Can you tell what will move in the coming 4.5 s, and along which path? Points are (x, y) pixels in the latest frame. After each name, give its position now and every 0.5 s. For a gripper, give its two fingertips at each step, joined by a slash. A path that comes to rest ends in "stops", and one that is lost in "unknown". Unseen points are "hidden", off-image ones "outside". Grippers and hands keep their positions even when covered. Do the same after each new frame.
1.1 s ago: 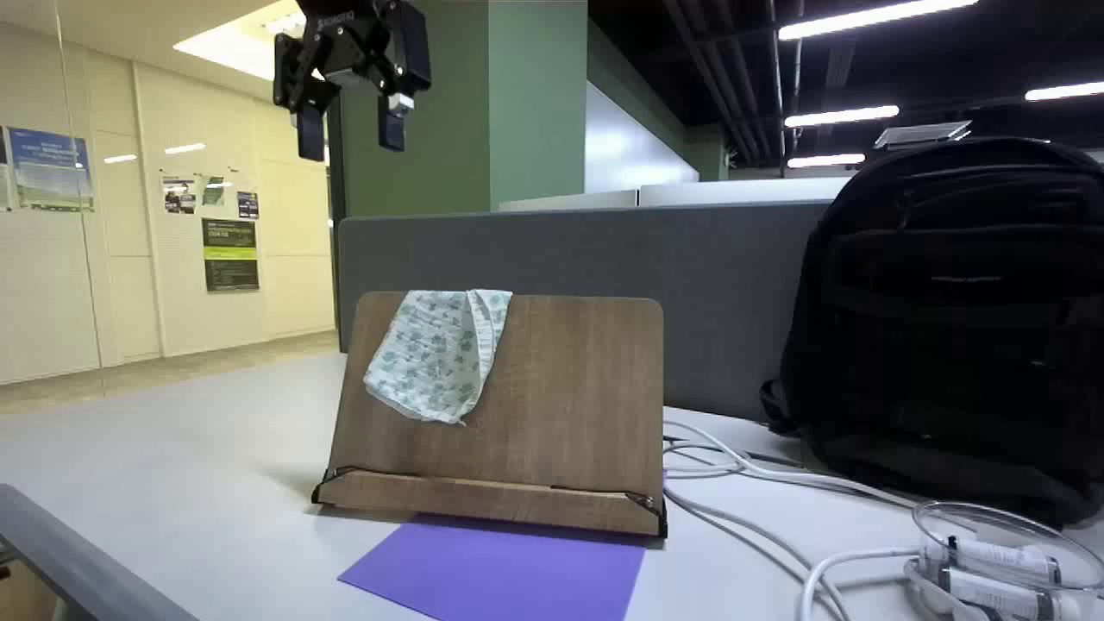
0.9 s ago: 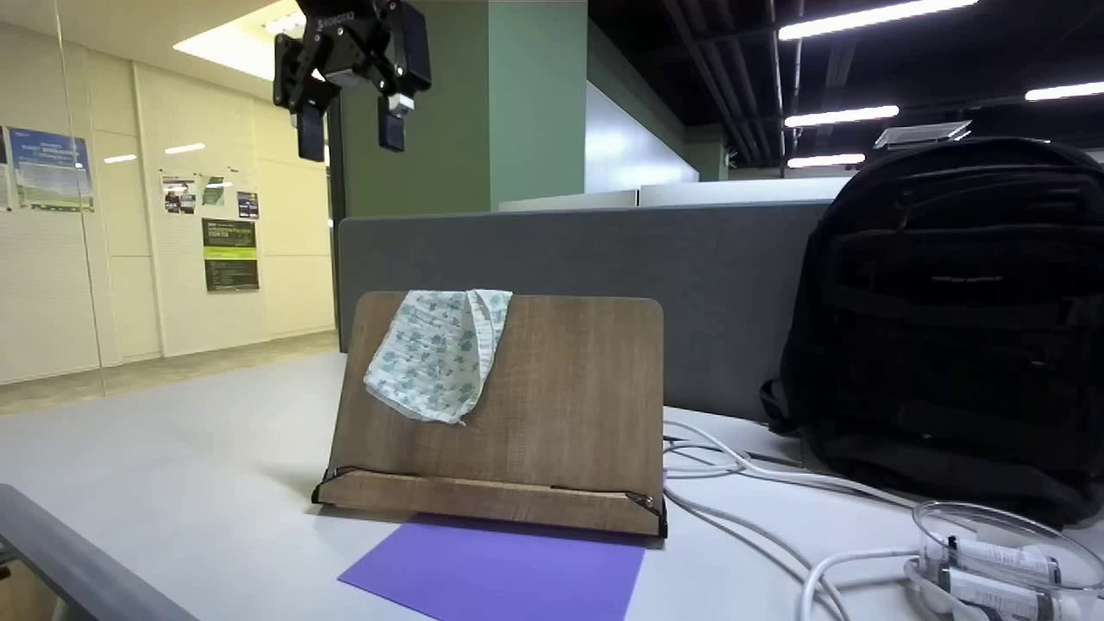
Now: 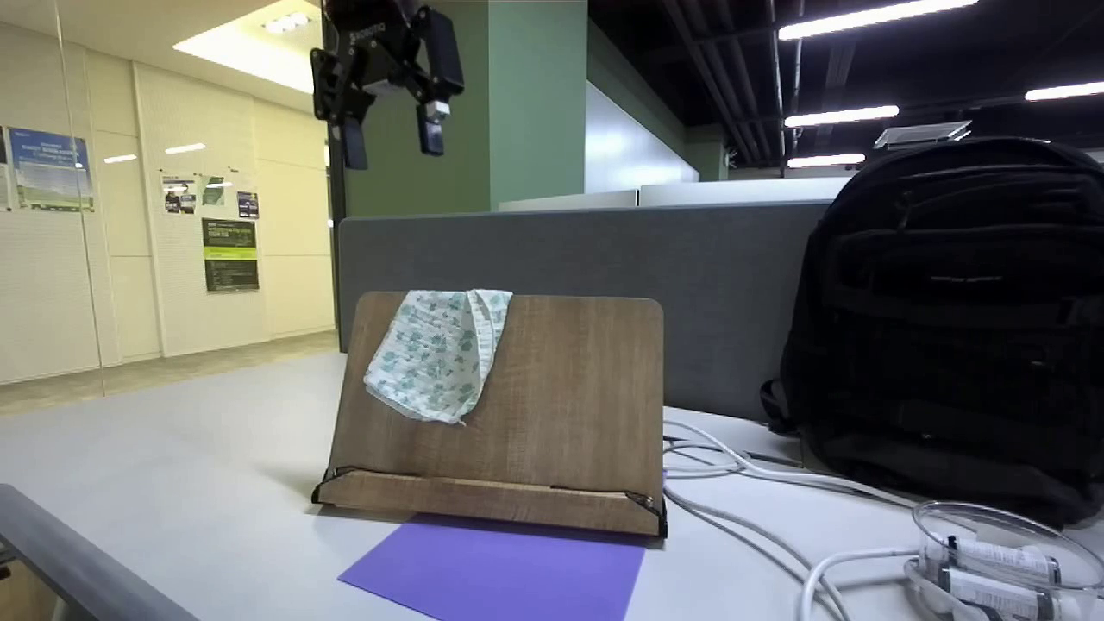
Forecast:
white cloth with green floral print: (438, 354) (438, 354) (438, 354) (438, 354) (437, 354) (464, 350) (551, 332) (643, 347) (671, 419) (675, 526)
black two-finger gripper: (357, 169)/(433, 155) (411, 243)/(486, 228) (421, 314)/(497, 310) (418, 322)/(492, 321) (443, 323)/(496, 322) (486, 313)/(510, 313) (559, 269)/(574, 269) (636, 250)/(647, 252) (664, 294)/(675, 300) (656, 307)/(669, 320)

